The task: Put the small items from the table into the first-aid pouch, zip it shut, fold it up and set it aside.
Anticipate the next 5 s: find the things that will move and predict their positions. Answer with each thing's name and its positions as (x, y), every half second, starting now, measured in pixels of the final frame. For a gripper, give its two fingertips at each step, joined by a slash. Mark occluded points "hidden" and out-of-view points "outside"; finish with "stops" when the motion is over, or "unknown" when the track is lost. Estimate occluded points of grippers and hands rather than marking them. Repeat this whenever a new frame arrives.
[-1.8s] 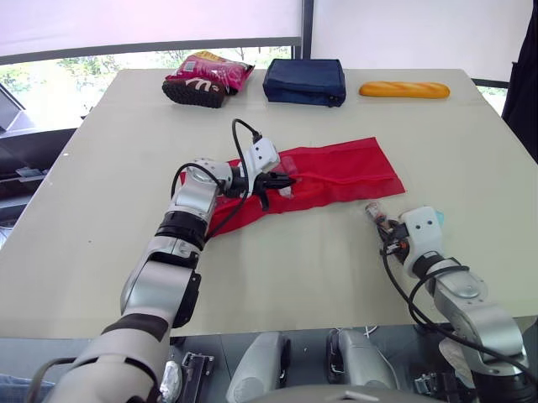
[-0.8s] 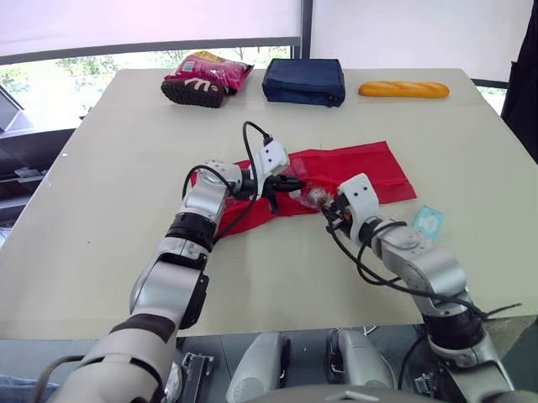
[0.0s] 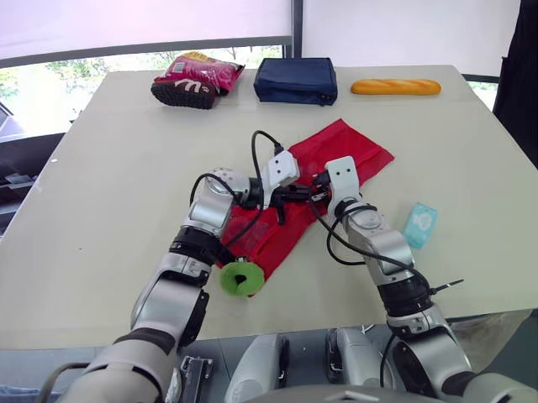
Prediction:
red first-aid pouch: (298, 199) (316, 176) (306, 193) (308, 208) (309, 208) (308, 208) (309, 208) (312, 201) (308, 200) (302, 201) (299, 203)
small clear-wrapped roll: (319, 187) hidden (326, 197) (326, 211) (321, 211) (309, 205) (308, 196) hidden hidden (304, 199) (307, 198)
green plush ring zipper pull: (242, 278) (251, 276) (236, 276) (213, 275) (210, 271) (210, 271) (210, 268) (209, 258) (201, 253) (190, 249) (185, 239)
left gripper: (314, 196)/(313, 192) (319, 201)/(317, 197) (316, 201)/(314, 199) (313, 211)/(312, 208) (312, 211)/(310, 209) (312, 211)/(310, 209) (313, 212)/(312, 209) (312, 208)/(310, 205) (304, 211)/(302, 206) (295, 215)/(292, 210) (274, 220)/(277, 191)
right gripper: (312, 190)/(320, 184) (324, 188)/(330, 183) (327, 201)/(336, 194) (336, 213)/(339, 210) (323, 216)/(327, 214) (305, 211)/(309, 208) (312, 210)/(316, 206) (296, 208)/(301, 205) (330, 217)/(338, 211) (377, 229)/(389, 218) (431, 252)/(462, 230)

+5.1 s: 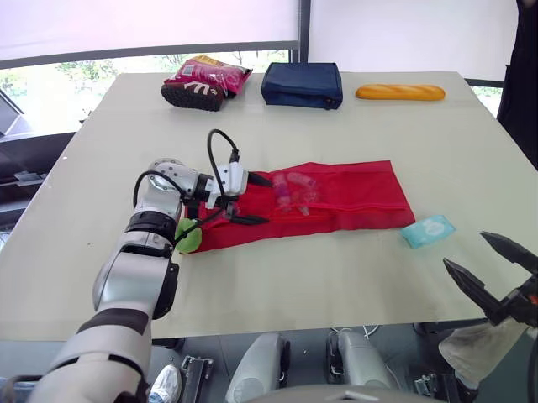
red first-aid pouch: (299, 204) (303, 202) (300, 201) (274, 201) (259, 201) stops
small clear-wrapped roll: (308, 197) (311, 196) (309, 196) (280, 194) (263, 192) hidden hidden hidden hidden hidden hidden
green plush ring zipper pull: (185, 236) (188, 235) (187, 233) hidden hidden hidden (147, 237) stops
left gripper: (269, 221)/(273, 185) (301, 207)/(303, 174) (320, 201)/(319, 196) (289, 211)/(289, 196) (282, 215)/(282, 192) (314, 208)/(311, 184) (333, 202)/(328, 181) (333, 198)/(329, 183) (333, 194)/(330, 186) (333, 191)/(331, 187) (332, 189)/(331, 186)
right gripper: (443, 259)/(480, 233) (447, 252)/(485, 224) (446, 261)/(484, 233) (447, 259)/(487, 231) (445, 261)/(485, 232) (438, 270)/(476, 237) (433, 270)/(470, 241) (430, 257)/(469, 241) (427, 244)/(468, 241) (417, 233)/(454, 231) (410, 226)/(437, 219)

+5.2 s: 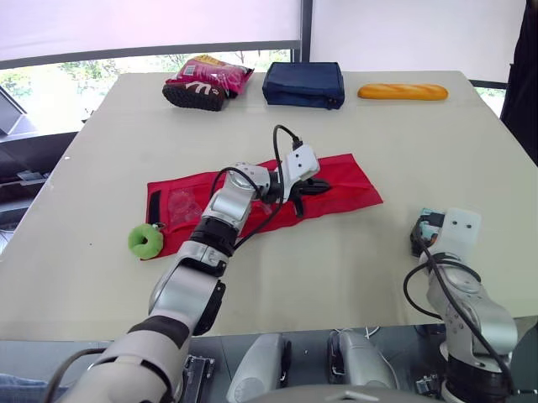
red first-aid pouch: (259, 201) (258, 200) (260, 199) (266, 200) (274, 204) (278, 206) (282, 207) (285, 207) (286, 209) (286, 210) (364, 222)
light blue tissue packet: (430, 226) (431, 237) (406, 226) (363, 201) (358, 199) (357, 199) (357, 196) (357, 195) (359, 196) (360, 198) (439, 208)
green plush ring zipper pull: (145, 241) (146, 241) (148, 240) (152, 239) (162, 237) (166, 237) (167, 238) (169, 238) (169, 237) (168, 236) (247, 247)
left gripper: (331, 187)/(330, 184) (331, 184)/(329, 180) (334, 183)/(332, 179) (340, 184)/(337, 181) (353, 195)/(351, 191) (357, 197)/(355, 194) (357, 197)/(355, 193) (360, 198)/(358, 194) (355, 204)/(352, 190) (344, 215)/(340, 182) (300, 229)/(300, 187)
right gripper: (418, 228)/(436, 223) (421, 242)/(437, 236) (398, 233)/(412, 227) (356, 209)/(369, 204) (350, 202)/(362, 196) (347, 203)/(361, 193) (371, 212)/(397, 205) (385, 216)/(401, 213) (389, 219)/(395, 216) (399, 224)/(403, 221) (479, 240)/(486, 234)

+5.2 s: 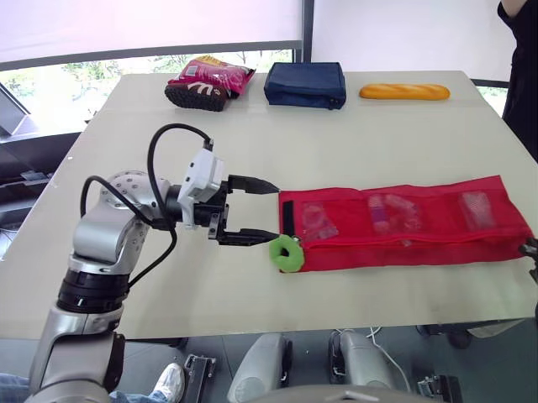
red first-aid pouch: (403, 228) (413, 229) (418, 230) (422, 231) (423, 232) (424, 231) (422, 229) (424, 229) (423, 228) (418, 226) (403, 222)
small clear-wrapped roll: (408, 222) (420, 223) (427, 224) (432, 226) (432, 227) (434, 228) (430, 226) (432, 225) (430, 225) (420, 221) (408, 217)
light blue tissue packet: (477, 212) (488, 214) (494, 216) (499, 217) (499, 218) (500, 218) hidden (499, 217) (498, 217) (489, 214) (475, 211)
green plush ring zipper pull: (287, 253) (299, 255) (306, 256) (309, 256) (310, 257) (314, 254) (311, 251) (314, 253) (314, 252) (348, 244) (399, 247)
left gripper: (280, 236)/(281, 191) (274, 232)/(271, 191) (289, 218)/(276, 190) (315, 216)/(295, 197) (325, 222)/(302, 207) (315, 212)/(314, 208) (313, 207)/(313, 202) (315, 204)/(315, 200) (314, 203)/(315, 199) (304, 209)/(305, 204) (291, 207)/(291, 202)
right gripper: (519, 248)/(526, 240) (500, 240)/(533, 232) (454, 234)/(490, 210) (404, 238)/(433, 198) (398, 243)/(427, 202) (385, 240)/(413, 197) (359, 246)/(382, 201) (312, 261)/(333, 230) (322, 255)/(325, 250) (355, 244)/(359, 240) (408, 246)/(411, 243)

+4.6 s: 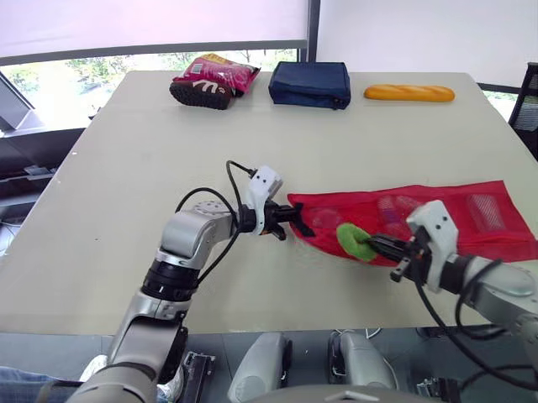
red first-aid pouch: (416, 225) (398, 221) (367, 215) (356, 209) (345, 207) (326, 205) (323, 205) (322, 205) (319, 204) (312, 202) (362, 199)
small clear-wrapped roll: (417, 220) (404, 216) (375, 212) (363, 206) (354, 205) (336, 203) (332, 202) (330, 202) (328, 201) (322, 200) (355, 201)
light blue tissue packet: (487, 213) (471, 210) (445, 207) (434, 202) (423, 201) (404, 197) (400, 196) (398, 195) (395, 195) (389, 193) (423, 180)
green plush ring zipper pull: (356, 242) (415, 249) (482, 249) (502, 244) (488, 246) (471, 242) (467, 239) (465, 232) (463, 225) (453, 222) (485, 206)
left gripper: (302, 211)/(302, 206) (288, 206)/(288, 201) (263, 197)/(263, 192) (254, 185)/(254, 181) (246, 185)/(246, 180) (228, 185)/(228, 181) (245, 188)/(234, 159) (290, 201)/(296, 152) (293, 206)/(301, 157) (295, 209)/(304, 158) (299, 206)/(306, 155)
right gripper: (364, 241)/(367, 237) (423, 248)/(427, 245) (490, 249)/(494, 245) (510, 246)/(513, 242) (481, 245)/(506, 236) (431, 249)/(465, 244) (417, 247)/(452, 244) (410, 236)/(443, 235) (414, 228)/(440, 230) (424, 228)/(429, 226) (477, 204)/(481, 200)

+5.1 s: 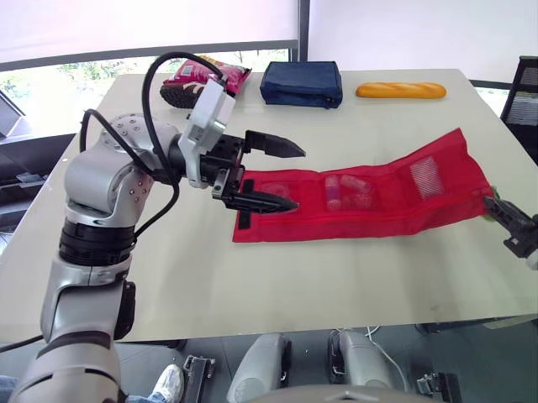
red first-aid pouch: (368, 198) (321, 199) (318, 201) (318, 201) (318, 201) (318, 201) (317, 201) (312, 201) (312, 201) (312, 201) (318, 201)
green plush ring zipper pull: (489, 204) (375, 178) (347, 206) (342, 209) (326, 234) (317, 249) stops
left gripper: (299, 206)/(306, 154) (283, 185)/(284, 136) (278, 187)/(279, 138) (276, 190)/(277, 142) (272, 191)/(273, 143) (268, 196)/(269, 148) (262, 206)/(262, 160) (265, 206)/(264, 159) (258, 205)/(244, 172) (249, 205)/(219, 190) (254, 215)/(227, 212)
right gripper: (484, 201)/(488, 196) (362, 196)/(367, 190) (341, 231)/(353, 212) (356, 216)/(373, 190) (378, 193)/(389, 180) (386, 186)/(396, 180) (372, 202)/(389, 194) (363, 210)/(385, 201) (373, 207)/(389, 187) (374, 210)/(383, 184) (383, 212)/(401, 172)

